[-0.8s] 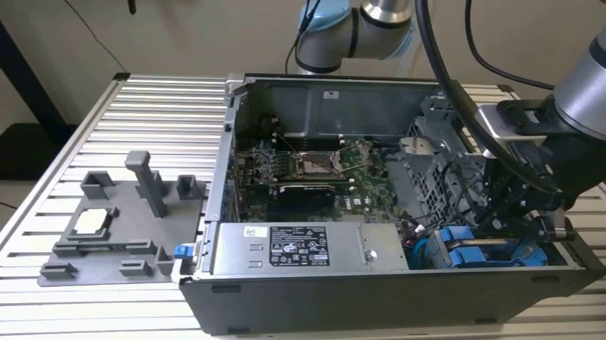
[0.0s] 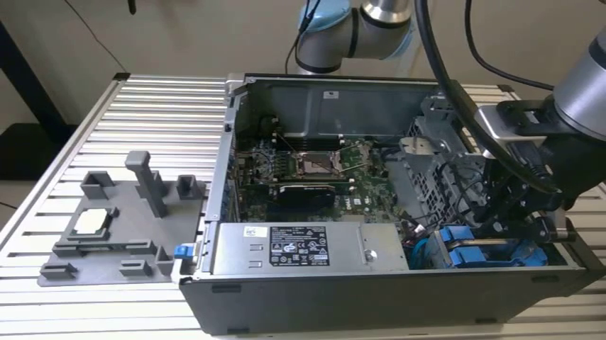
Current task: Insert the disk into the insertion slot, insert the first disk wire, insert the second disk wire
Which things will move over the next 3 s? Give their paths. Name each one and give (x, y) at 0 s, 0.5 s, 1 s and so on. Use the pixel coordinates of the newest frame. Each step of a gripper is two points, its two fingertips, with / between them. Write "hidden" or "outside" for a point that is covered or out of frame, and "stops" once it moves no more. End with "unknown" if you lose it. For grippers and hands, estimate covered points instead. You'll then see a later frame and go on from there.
gripper: (483, 222)/(488, 233) (485, 220)/(489, 231) (490, 214)/(495, 225) (497, 205)/(503, 215) (504, 197)/(510, 208) stops

